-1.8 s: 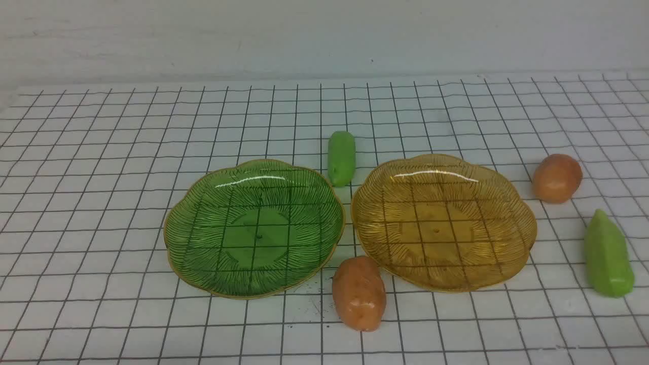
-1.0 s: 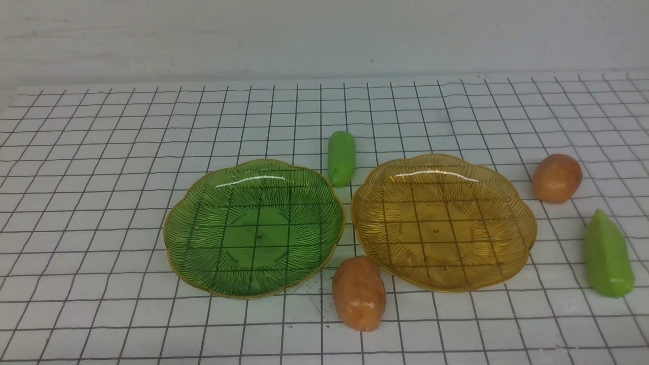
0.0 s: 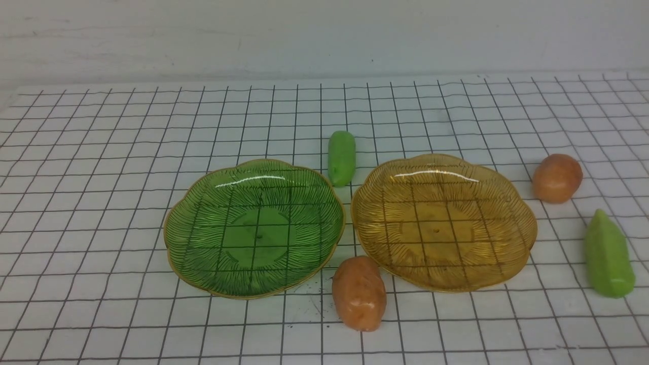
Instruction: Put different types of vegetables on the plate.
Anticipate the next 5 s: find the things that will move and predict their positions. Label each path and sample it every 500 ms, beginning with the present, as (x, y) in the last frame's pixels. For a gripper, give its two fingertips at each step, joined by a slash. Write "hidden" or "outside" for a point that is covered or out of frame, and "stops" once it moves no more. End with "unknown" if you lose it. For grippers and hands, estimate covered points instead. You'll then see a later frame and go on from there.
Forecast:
green gourd: (608, 255) (608, 255) (608, 255) (608, 255) (608, 255) (611, 240) (483, 195) (445, 203) (418, 202) (409, 195) (412, 193)
robot's left gripper: outside (84, 303)/(84, 303) (122, 363)/(122, 363) outside outside outside outside (200, 314)/(200, 314) (317, 291)/(317, 291) (343, 297)/(381, 309) (344, 306)/(392, 315)
robot's right gripper: outside outside outside (644, 241)/(646, 242) (596, 241)/outside (596, 233)/(627, 242) (469, 184)/(495, 189) (466, 205)/(506, 206) (604, 102)/(604, 102) outside outside

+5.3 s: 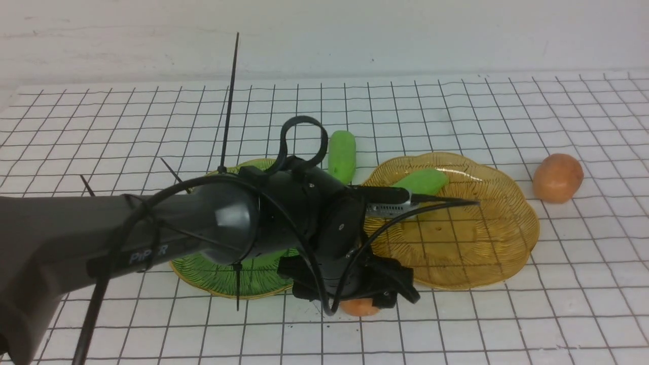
brown potato: (356, 282) (348, 290) (343, 307) (307, 276) (271, 245) (242, 220) hidden (237, 224) stops
brown potato: (558, 178) (558, 178) (558, 178) (558, 178) (558, 178) (558, 178) (558, 178) (558, 178) (561, 157) (547, 144) (457, 174)
robot's left gripper: (336, 301)/(384, 306) (323, 311)/(362, 315) (326, 320)/(371, 331) (276, 252)/(324, 258) (198, 210)/(242, 209) (216, 243)/(265, 247) (196, 253)/(220, 260) (183, 201)/(183, 201) (164, 207)/(164, 207) (166, 205)/(166, 205) (179, 192)/(179, 192)
robot's right gripper: outside outside outside outside outside outside outside (579, 143)/(602, 149) (543, 167)/(585, 184) (523, 87)/(556, 102) (282, 175)/(314, 168)

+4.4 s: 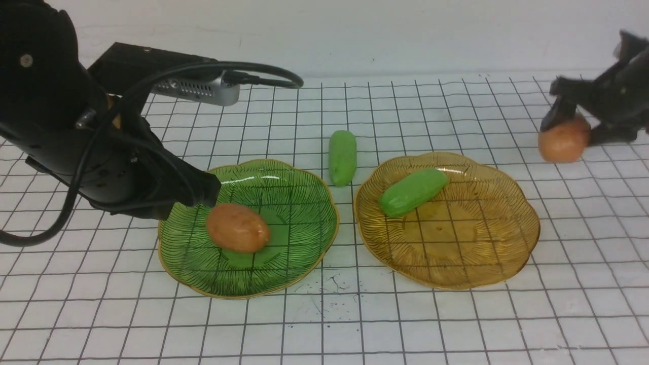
brown potato: (565, 138) (475, 168) (384, 198) (294, 228) stops
robot's left gripper: (163, 209)/(163, 209) (178, 191)/(178, 191) (176, 197)/(176, 197) (175, 199)/(175, 199) (167, 210)/(167, 210) (162, 227)/(162, 227) (249, 149)/(249, 149) (336, 110)/(336, 110) (336, 134)/(363, 137) (332, 155)/(367, 162) (334, 171)/(358, 177)
robot's right gripper: (545, 128)/(580, 141) (313, 133)/(345, 133) (264, 225)/(297, 211) (288, 191)/(326, 172) (321, 125)/(360, 116) (326, 147)/(362, 139) outside outside outside outside outside

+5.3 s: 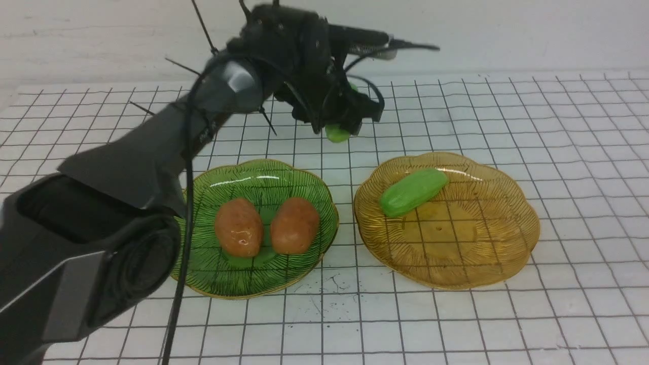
green gourd: (343, 113) (465, 187) (449, 220) (440, 238) stops
robot's left gripper: (332, 124)/(358, 130) (446, 191)/(472, 208) (431, 219)/(460, 237) (451, 163)/(454, 165) (411, 92)/(411, 92) (249, 193)/(249, 193) (130, 218)/(130, 218) (79, 215)/(79, 215) (21, 257)/(21, 257) (40, 364)/(40, 364) outside

